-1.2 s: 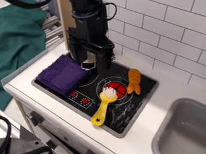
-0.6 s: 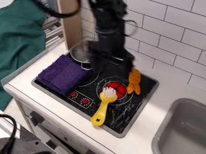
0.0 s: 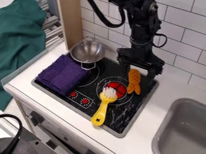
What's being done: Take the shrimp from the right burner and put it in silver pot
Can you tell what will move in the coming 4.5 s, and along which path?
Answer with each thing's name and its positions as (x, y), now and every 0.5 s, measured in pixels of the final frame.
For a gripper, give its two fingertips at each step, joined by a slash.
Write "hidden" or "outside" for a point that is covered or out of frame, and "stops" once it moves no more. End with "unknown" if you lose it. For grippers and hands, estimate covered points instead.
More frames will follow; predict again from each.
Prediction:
orange toy shrimp: (134, 82) (134, 82) (135, 82) (125, 73) (110, 59) (93, 50) (85, 55) (90, 52) (91, 51) (93, 53)
black robot gripper: (124, 76)/(149, 85) (124, 80)/(148, 88) (127, 81)/(147, 88) (121, 71)/(137, 78) (107, 57)/(120, 63) (92, 48)/(103, 54) (84, 54)/(95, 58) (88, 50)/(100, 55) (86, 46)/(102, 51) (82, 43)/(103, 47)

